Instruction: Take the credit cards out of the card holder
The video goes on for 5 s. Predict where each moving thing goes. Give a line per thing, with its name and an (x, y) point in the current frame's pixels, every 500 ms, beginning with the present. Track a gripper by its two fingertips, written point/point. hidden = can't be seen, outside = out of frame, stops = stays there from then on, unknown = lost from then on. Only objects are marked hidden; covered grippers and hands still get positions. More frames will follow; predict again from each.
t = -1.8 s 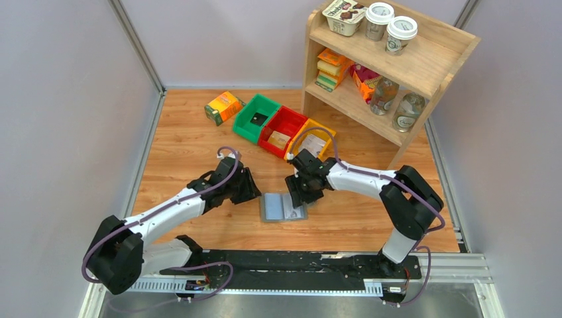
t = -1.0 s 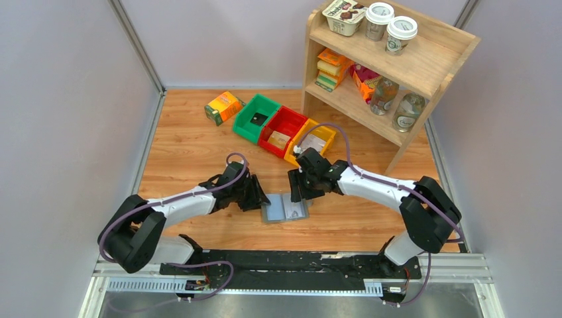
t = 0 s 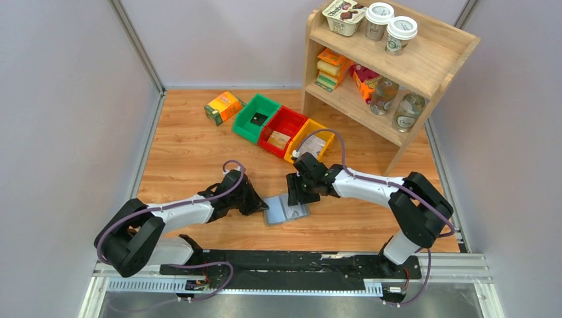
robot's right gripper: (289, 204)/(301, 202) (288, 205)/(300, 202) (285, 202)/(298, 198) (285, 205)/(298, 202) (282, 206)/(294, 202) (283, 204)/(296, 201) (282, 205)/(294, 202) (273, 203)/(283, 201) (276, 200)/(290, 197) (280, 201)/(295, 197) (281, 201)/(296, 198)

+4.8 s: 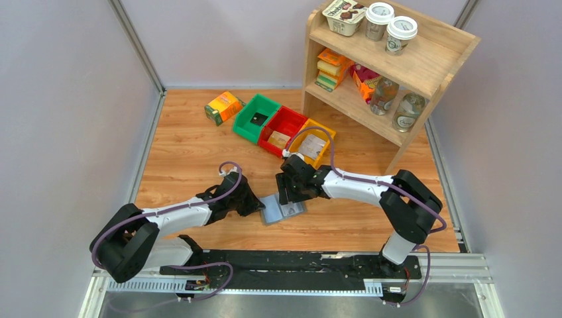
robot's right gripper: (281, 202)/(295, 198) (281, 201)/(296, 198) (278, 203)/(292, 200) (270, 201)/(281, 198) (268, 189)/(284, 181) (274, 197)/(290, 186) (275, 198)/(290, 187) (274, 198)/(288, 187) (271, 197)/(285, 186) (278, 197)/(288, 192) (280, 192)/(283, 190)

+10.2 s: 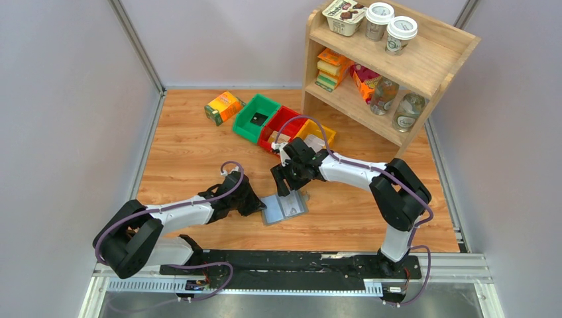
silver credit card with black stripe: (292, 204) (292, 204) (292, 204) (283, 207) (275, 210) (270, 206) stops
robot's left gripper: (265, 206)/(265, 206) (265, 206)/(265, 206) (265, 206)/(265, 206) (264, 207)/(264, 207) (264, 207)/(264, 207) (259, 205)/(261, 204) (252, 206)/(255, 204) (259, 204)/(260, 203) (265, 207)/(265, 207) stops
robot's right gripper: (279, 194)/(292, 186) (280, 195)/(292, 187) (280, 195)/(291, 189) (277, 197)/(288, 190) (267, 204)/(276, 198) (270, 206)/(279, 202) (273, 202)/(280, 200) (272, 203)/(279, 201) stops

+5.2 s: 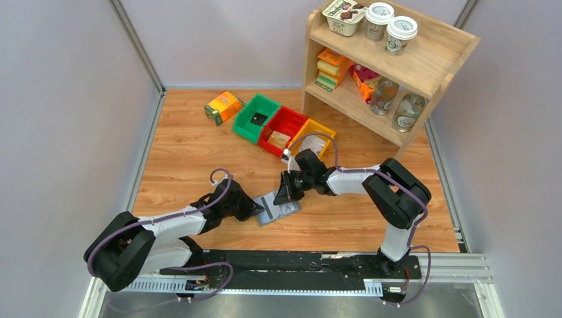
silver credit card with black stripe: (270, 206) (277, 203) (288, 183) (303, 157) (311, 147) stops
robot's left gripper: (262, 208)/(262, 208) (263, 207)/(263, 207) (256, 202)/(260, 199) (220, 170)/(232, 162) (180, 175)/(197, 169) (181, 182)/(198, 177) (180, 182)/(198, 176) (180, 182)/(197, 176) (180, 182)/(197, 176) (204, 180)/(219, 176) (244, 192)/(253, 190)
robot's right gripper: (274, 202)/(275, 202) (280, 198)/(280, 198) (292, 192)/(292, 192) (306, 148)/(306, 148) (304, 145)/(304, 145) (308, 148)/(308, 148) (308, 145)/(308, 145) (309, 149)/(309, 148) (303, 159)/(309, 147) (289, 165)/(301, 156) (282, 194)/(290, 191)

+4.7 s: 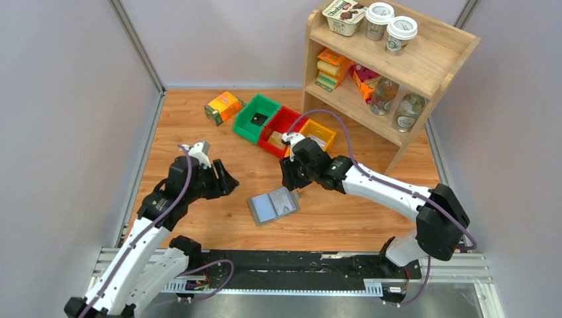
robot's left gripper: (226, 185)/(238, 182) (249, 196)/(256, 195) (254, 206)/(259, 205) stops
robot's right gripper: (284, 183)/(293, 178) (281, 197)/(289, 195) (283, 202)/(291, 200) (280, 204)/(287, 202) (280, 202)/(289, 200) (284, 202)/(294, 200) (283, 202)/(295, 198) (282, 203)/(292, 200) (283, 205)/(292, 202) (278, 203)/(288, 200) (262, 210)/(270, 207)

